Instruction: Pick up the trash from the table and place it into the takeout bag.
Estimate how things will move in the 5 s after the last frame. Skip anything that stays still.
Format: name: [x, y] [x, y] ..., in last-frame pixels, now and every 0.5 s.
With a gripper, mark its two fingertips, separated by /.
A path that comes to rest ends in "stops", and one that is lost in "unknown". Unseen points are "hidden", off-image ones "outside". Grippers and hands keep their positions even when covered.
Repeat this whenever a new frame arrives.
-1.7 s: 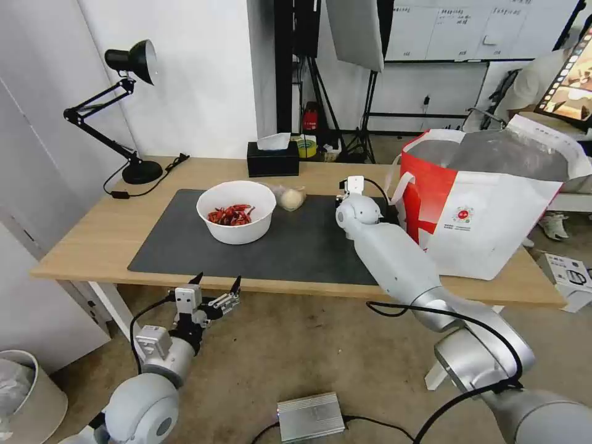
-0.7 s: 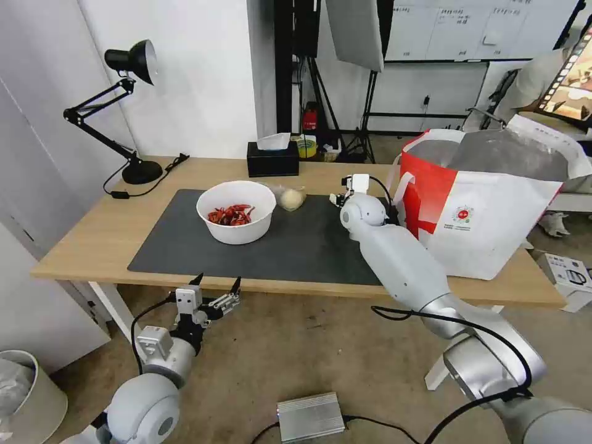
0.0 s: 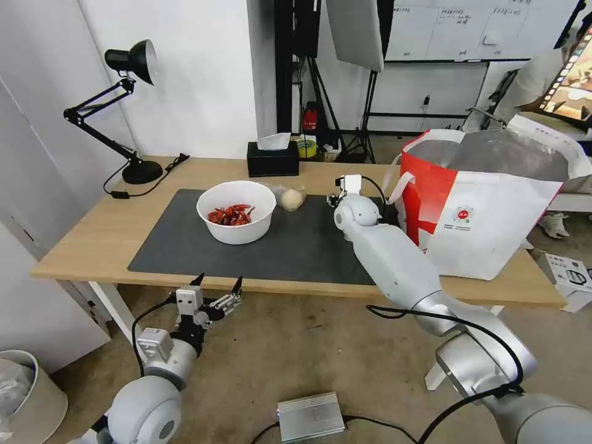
crumpled white tissue: hidden hidden hidden hidden hidden hidden hidden [336, 160] [353, 159] [388, 145] [449, 120]
robot's right gripper: [353, 194]/[333, 194] [360, 199]/[330, 200] [357, 202]/[331, 202] [351, 202]/[341, 201] [346, 196]/[345, 196] [349, 188]/[348, 188] [342, 172]/[342, 172] [342, 157]/[342, 157] [355, 163]/[355, 163] [382, 148]/[382, 148] [446, 117]/[445, 117]

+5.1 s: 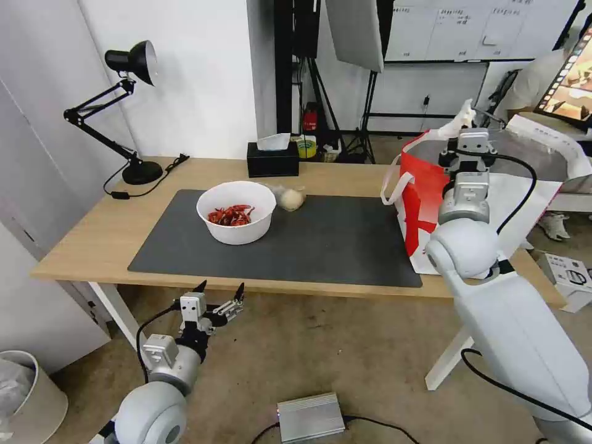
crumpled white tissue: [460, 121] [462, 139] hidden hidden hidden hidden hidden hidden hidden hidden hidden
robot's right gripper: [458, 117]/[458, 117] [473, 138]/[473, 138] [494, 137]/[469, 133] [490, 129]/[439, 122] [415, 158]/[373, 169] [404, 216]/[364, 231] [405, 265]/[366, 275] [406, 291]/[366, 298] [407, 294]/[367, 300] [411, 300]/[371, 304] [412, 300]/[372, 303]

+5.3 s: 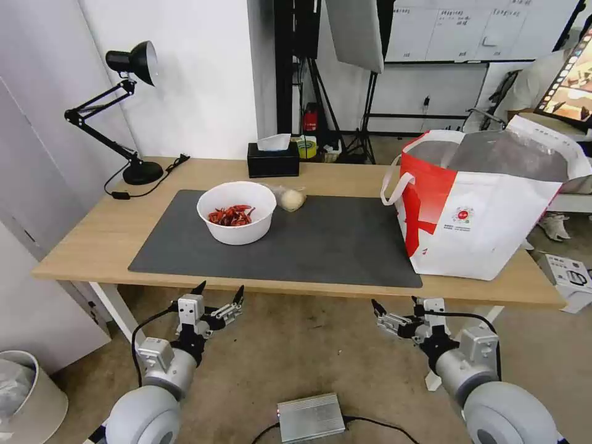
robot's right gripper: [414, 299]/[373, 303] [415, 297]/[374, 300] [401, 243]/[365, 253] [388, 207]/[354, 215] [354, 183]/[324, 187] [330, 176]/[302, 178] [317, 177]/[289, 183] [306, 185]/[280, 193] [308, 191]/[282, 200] [306, 196]/[283, 204] [300, 200]/[291, 203]

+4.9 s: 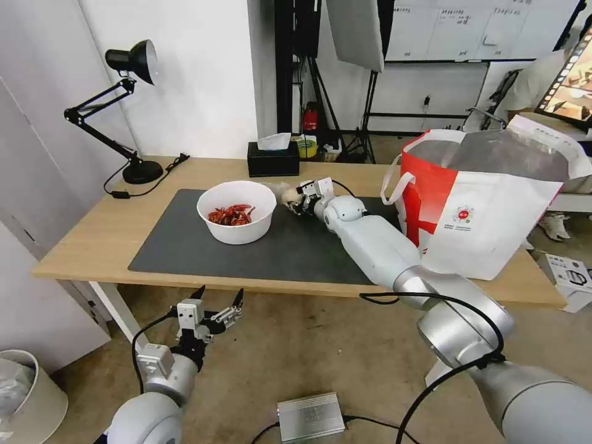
bun in clear plastic bag: [289, 195] [292, 190] [303, 183] [314, 175] [334, 178] [366, 196] [381, 211] [402, 177] [465, 129] [500, 119] [501, 128]
robot's right gripper: [301, 200]/[290, 203] [299, 199]/[298, 199] [309, 180]/[309, 180] [318, 182]/[317, 182] [335, 192]/[334, 193] [372, 215]/[372, 215] [384, 227]/[383, 227] [402, 192]/[402, 192] [466, 143]/[466, 143] [497, 137]/[496, 137] [497, 143]/[497, 143]

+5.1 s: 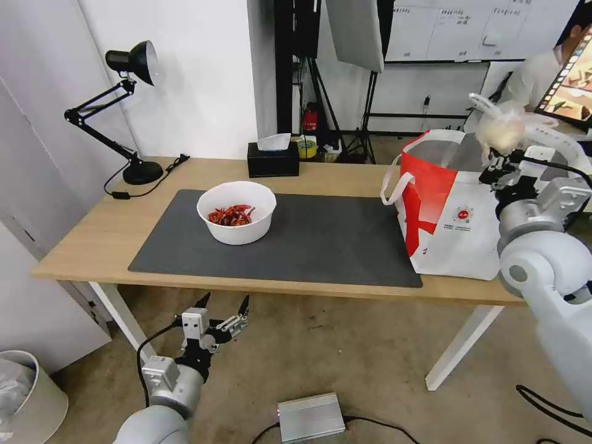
robot's left gripper: [208, 295]/[248, 297] [207, 294]/[247, 296] [208, 294]/[247, 296] [207, 293]/[246, 295] [206, 290]/[246, 292] [202, 289]/[242, 290] [201, 288]/[242, 290] [202, 289]/[242, 290] [201, 288]/[241, 290] [194, 277]/[235, 277] [169, 240]/[209, 234]
robot's right gripper: [495, 147]/[495, 147] [490, 155]/[481, 153] [501, 161]/[466, 151] [504, 160]/[458, 148] [488, 110]/[442, 107] [407, 198]/[368, 211] [401, 271]/[361, 281] [403, 287]/[363, 295] stops

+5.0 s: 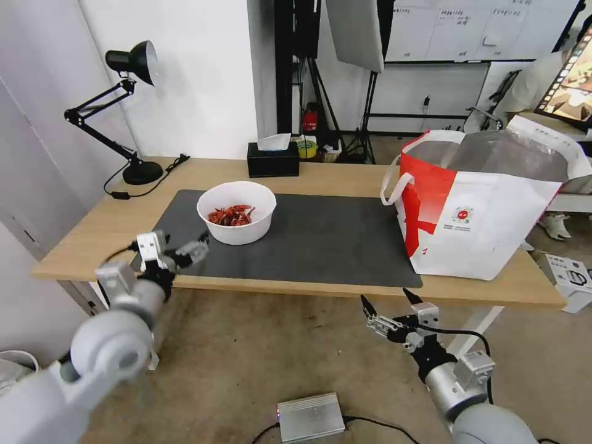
white bowl of red food scraps: [237, 212] [237, 212] [237, 212] [237, 212] [237, 212] [237, 212] [238, 212] [241, 212] [244, 212] [251, 204] [265, 183]
robot's left gripper: [169, 240]/[209, 234] [155, 215]/[193, 208] [170, 206]/[204, 198] [180, 212]/[212, 205] [188, 215]/[219, 208] [192, 218]/[220, 211] [203, 218]/[216, 215] [211, 215]/[211, 215] [210, 204]/[210, 204] [216, 184]/[216, 184] [233, 158]/[233, 158]

